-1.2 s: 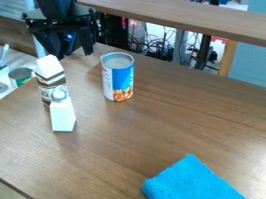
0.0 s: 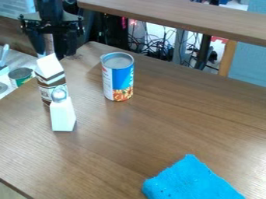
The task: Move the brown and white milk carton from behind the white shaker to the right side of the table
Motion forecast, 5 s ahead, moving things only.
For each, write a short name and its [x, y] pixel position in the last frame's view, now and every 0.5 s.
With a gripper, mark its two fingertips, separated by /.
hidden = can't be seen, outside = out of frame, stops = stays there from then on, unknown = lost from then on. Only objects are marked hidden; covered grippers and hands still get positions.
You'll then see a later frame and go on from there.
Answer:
brown and white milk carton: [52, 82] [52, 82] [52, 82] [52, 82] [52, 82] [53, 81] [55, 80] [62, 64] [73, 38] [93, 24] [149, 59]
black robot gripper: [41, 54]/[71, 55] [25, 45]/[50, 53] [29, 46]/[47, 55] [39, 51]/[54, 60] [49, 58]/[64, 68] [52, 64]/[67, 74] [53, 66]/[68, 75] outside outside outside outside

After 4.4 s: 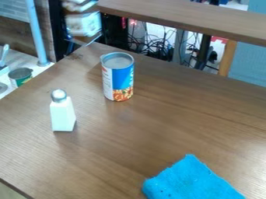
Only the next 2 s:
brown and white milk carton: [82, 17] [138, 52] [193, 87] [236, 115] [232, 121]
black robot gripper: outside outside outside [233, 94]/[258, 110] [225, 98]/[254, 115]

